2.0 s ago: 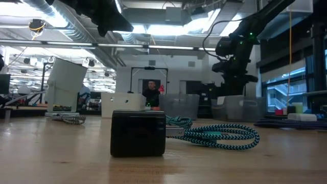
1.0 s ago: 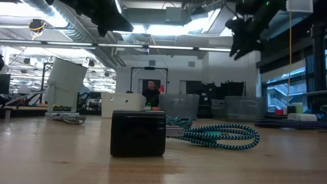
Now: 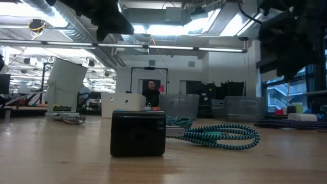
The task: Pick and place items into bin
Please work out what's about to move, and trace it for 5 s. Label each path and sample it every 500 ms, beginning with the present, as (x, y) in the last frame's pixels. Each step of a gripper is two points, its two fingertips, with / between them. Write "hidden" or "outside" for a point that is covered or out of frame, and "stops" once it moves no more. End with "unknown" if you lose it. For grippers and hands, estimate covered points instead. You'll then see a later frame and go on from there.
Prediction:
teal braided cable: (175, 122) (175, 122) (175, 122) (175, 122) (174, 122) (173, 122) (171, 123) (183, 78) (177, 72) (173, 95) (177, 105)
robot's left gripper: (134, 34)/(135, 32) (140, 53)/(146, 47) (177, 67)/(185, 63) (176, 104)/(186, 100) (165, 108)/(176, 106) (163, 125)/(175, 123) (166, 126)/(168, 126) (186, 75)/(187, 74) (180, 70)/(181, 70) (183, 91)/(183, 91) (183, 96)/(185, 95)
robot's right gripper: (280, 78)/(286, 82) (290, 83)/(292, 85) (296, 85)/(295, 84) (296, 81)/(294, 81) (293, 78)/(292, 78) (292, 77)/(290, 78) (286, 76)/(286, 76) (281, 74)/(281, 75) (265, 65)/(266, 68) (258, 64)/(261, 66) (257, 63)/(261, 66)

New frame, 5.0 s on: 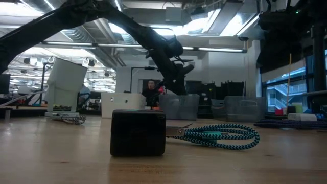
purple braided cable: (293, 125) (293, 125) (293, 125) (293, 125) (293, 125) (293, 125) (285, 113) (263, 82) (239, 75) (214, 82) (190, 90)
robot's left gripper: (183, 96)/(185, 95) (182, 91)/(186, 89) (192, 54)/(194, 52) (212, 57)/(212, 57) (171, 35)/(171, 35) (124, 28)/(124, 28) (118, 16)/(118, 16) (119, 23)/(119, 23) (115, 34)/(115, 34) (114, 37)/(114, 37) (114, 40)/(114, 40)
robot's right gripper: (257, 63)/(261, 66) (258, 64)/(261, 66) (258, 64)/(261, 66) (263, 65)/(264, 67) (252, 74)/(251, 78) (258, 107)/(259, 108) (277, 131)/(277, 129) (253, 100)/(254, 100) (182, 21)/(182, 23) (173, 61)/(174, 62) (172, 82)/(173, 83)

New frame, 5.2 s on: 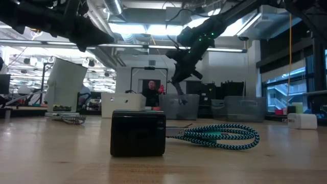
purple braided cable: (180, 93) (180, 93) (180, 93) (180, 93) (180, 93) (182, 90) (193, 80) (204, 69) (218, 65) (246, 89) (274, 112)
robot's right gripper: (172, 82)/(173, 83) (172, 82)/(173, 83) (172, 82)/(173, 83) (172, 82)/(173, 83) (172, 82)/(173, 83) (172, 81)/(173, 81) (175, 50)/(176, 51) (179, 38)/(180, 38) (199, 59)/(200, 60) (258, 102)/(259, 103) (272, 114)/(276, 117)

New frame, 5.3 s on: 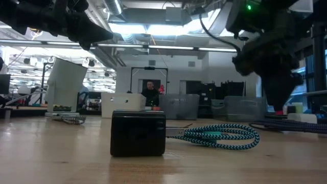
teal braided cable: hidden hidden hidden hidden hidden hidden hidden (180, 94) (177, 62) (169, 89) (171, 116)
robot's right gripper: (270, 106)/(276, 111) (193, 38)/(199, 45) (165, 24)/(171, 28) (177, 80)/(184, 82) (176, 102)/(184, 103) (179, 113)/(187, 113) (181, 113)/(181, 113) (182, 91)/(182, 92) (178, 49)/(178, 49) (165, 61)/(166, 61) (173, 122)/(175, 122)

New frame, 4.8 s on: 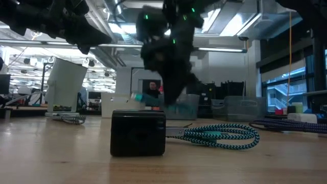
teal braided cable: (163, 104) (175, 122) (175, 122) (175, 122) (175, 122) (175, 122) (173, 112) (165, 97) (136, 73) (121, 92) hidden
robot's left gripper: (112, 41)/(112, 41) (112, 41)/(112, 41) (114, 34)/(114, 34) (136, 26)/(136, 26) (168, 51)/(168, 51) (174, 94)/(173, 93) (166, 125)/(161, 127) (164, 98)/(164, 98) (131, 71)/(132, 70) (118, 95)/(118, 95) (119, 96)/(121, 95)
robot's right gripper: (167, 106)/(168, 106) (165, 104)/(170, 108) (186, 50)/(189, 58) (256, 28)/(253, 36) (270, 27)/(266, 34) (272, 32)/(268, 39) (272, 33)/(268, 39) (272, 33)/(269, 39) (263, 41)/(262, 45) (261, 44)/(263, 48) (261, 44)/(263, 49)

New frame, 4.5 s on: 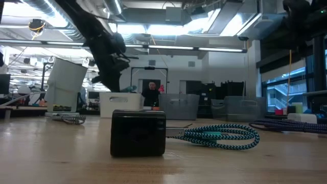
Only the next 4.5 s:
white charger block: (302, 121) (302, 121) (302, 121) (302, 121) (302, 121) (302, 121) (302, 121) (302, 121) (302, 121) (296, 116)
robot's left gripper: (118, 95)/(118, 95) (119, 96)/(121, 95) (129, 85)/(131, 84) (155, 65)/(156, 65) (177, 51)/(178, 51) (179, 57)/(179, 57) (161, 75)/(161, 75) (146, 68)/(146, 68) (134, 50)/(134, 50) (134, 53)/(134, 52)
robot's right gripper: (261, 44)/(263, 48) (261, 44)/(263, 49) (263, 48)/(265, 53) (261, 54)/(263, 59) (273, 34)/(273, 35) (289, 65)/(284, 66) (317, 93)/(296, 94) (307, 110)/(288, 110) (314, 129)/(294, 126) (299, 126)/(291, 124)

